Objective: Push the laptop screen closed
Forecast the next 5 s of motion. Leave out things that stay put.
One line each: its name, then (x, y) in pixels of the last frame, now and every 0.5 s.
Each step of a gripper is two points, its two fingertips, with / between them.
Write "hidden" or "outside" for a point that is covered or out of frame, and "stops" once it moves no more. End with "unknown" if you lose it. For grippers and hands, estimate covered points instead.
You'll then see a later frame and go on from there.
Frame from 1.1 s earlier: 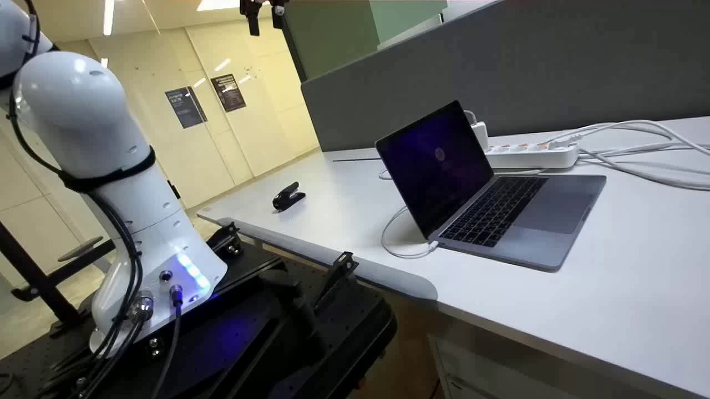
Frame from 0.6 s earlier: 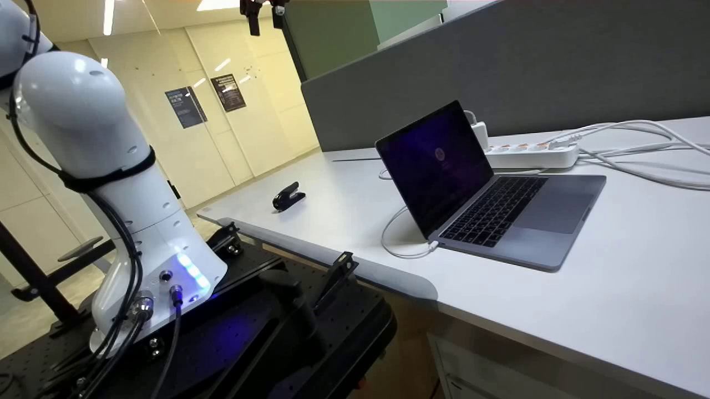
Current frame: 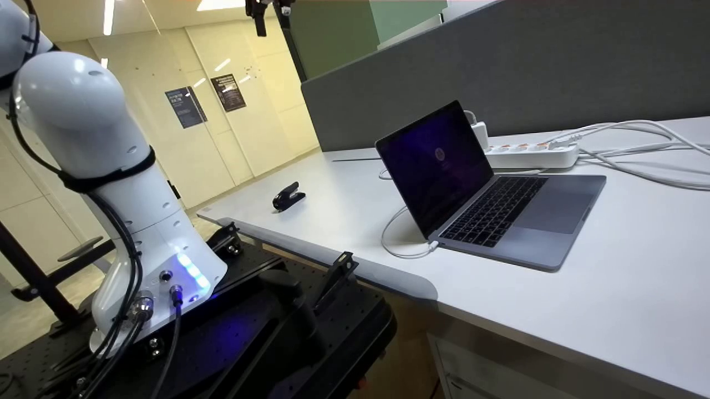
gray laptop: (486, 193) (486, 193) (486, 193) (486, 193) (486, 193) (486, 193) (486, 193) (486, 193) (489, 191) (499, 195) (510, 201)
gripper: (286, 29)/(264, 36) (327, 43)/(305, 53) (365, 75)/(343, 86) (368, 81)/(345, 92) (376, 103)/(351, 113) (394, 127)/(368, 137) (400, 134)/(374, 143) (402, 133)/(375, 142) (414, 127)/(386, 136) (440, 121)/(411, 129) (478, 133)/(446, 136)

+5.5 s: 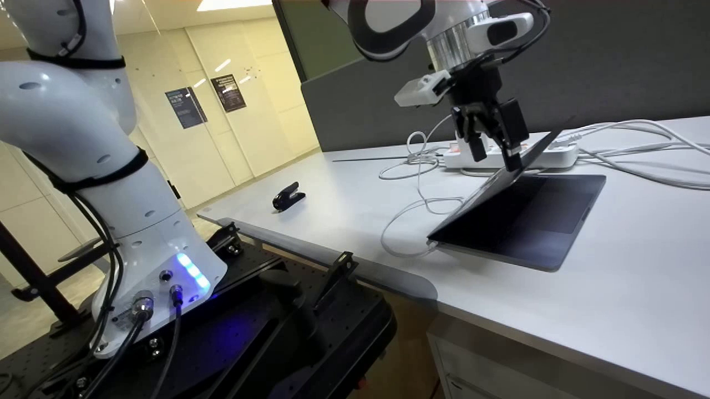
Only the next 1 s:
gripper: (514, 166)/(481, 158) (574, 203)/(532, 188) (593, 224)/(550, 205)

